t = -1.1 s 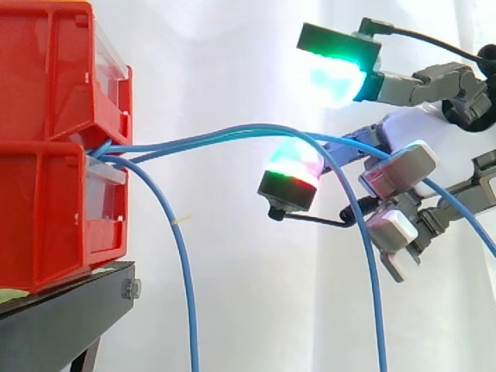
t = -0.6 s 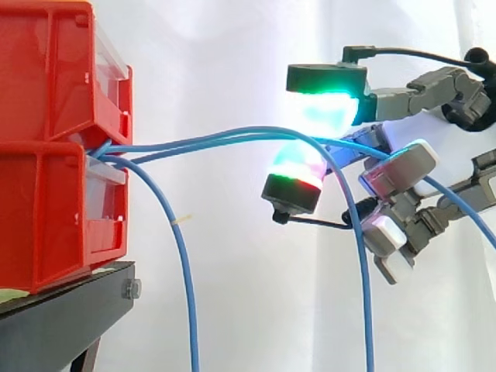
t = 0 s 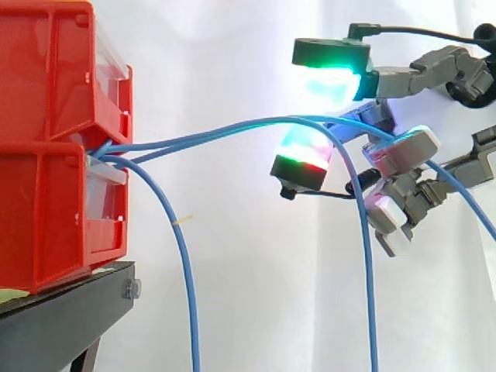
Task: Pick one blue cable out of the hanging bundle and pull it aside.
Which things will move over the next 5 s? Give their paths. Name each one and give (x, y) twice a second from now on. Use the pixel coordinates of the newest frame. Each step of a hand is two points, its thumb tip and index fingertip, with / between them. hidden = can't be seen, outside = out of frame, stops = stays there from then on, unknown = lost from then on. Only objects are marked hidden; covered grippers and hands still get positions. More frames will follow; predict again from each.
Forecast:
blue cable: (314, 119) (313, 128) (321, 136) (329, 144) (319, 148) (315, 172) (312, 170) (307, 168) (304, 165) (306, 174) (308, 181)
blue cable: (312, 124) (318, 136) (238, 196) (157, 256) (152, 257) stops
robot hand with glowing fingertips: (325, 107)/(308, 126) (329, 124)/(314, 133) (336, 131)/(321, 142) (343, 138)/(328, 150) (363, 152)/(335, 156) (348, 166)/(343, 183) (349, 165)/(341, 179) (350, 167)/(338, 173) (352, 170)/(336, 167) (353, 176)/(340, 185) (354, 179)/(344, 199)

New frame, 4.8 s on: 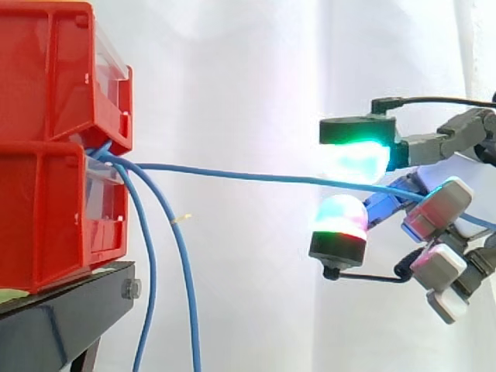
blue cable: (308, 181) (308, 182) (308, 185) (308, 183) (308, 181) (308, 187) (308, 207) (308, 226) (307, 250) (296, 245) (301, 248)
robot hand with glowing fingertips: (353, 180)/(343, 198) (354, 179)/(344, 201) (359, 187)/(346, 198) (359, 182)/(346, 196) (359, 178)/(346, 195) (364, 187)/(349, 203) (376, 217)/(356, 227) (387, 248)/(363, 252) (392, 288)/(357, 282) (384, 301)/(343, 287) (382, 298)/(339, 284)

